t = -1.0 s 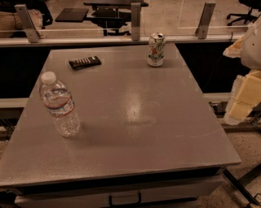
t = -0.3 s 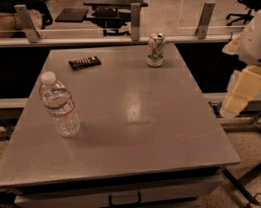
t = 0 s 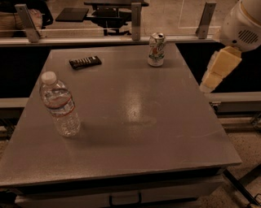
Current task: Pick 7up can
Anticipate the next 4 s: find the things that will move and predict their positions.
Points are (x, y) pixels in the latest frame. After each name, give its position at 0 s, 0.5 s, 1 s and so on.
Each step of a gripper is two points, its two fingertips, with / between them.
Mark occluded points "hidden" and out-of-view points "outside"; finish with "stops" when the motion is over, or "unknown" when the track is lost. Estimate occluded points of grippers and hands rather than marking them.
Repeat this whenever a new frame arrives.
7up can: (156, 50) (156, 50) (156, 50) (156, 50) (156, 50) (156, 50) (156, 50) (156, 50) (157, 43)
robot gripper with yellow fingers: (204, 89)/(210, 68) (186, 71)/(193, 54) (172, 63)/(181, 48) (164, 58)/(173, 45) (156, 55)/(165, 42) (150, 52)/(159, 41) (145, 51)/(155, 39) (147, 49)/(154, 42) (150, 43)/(155, 37)

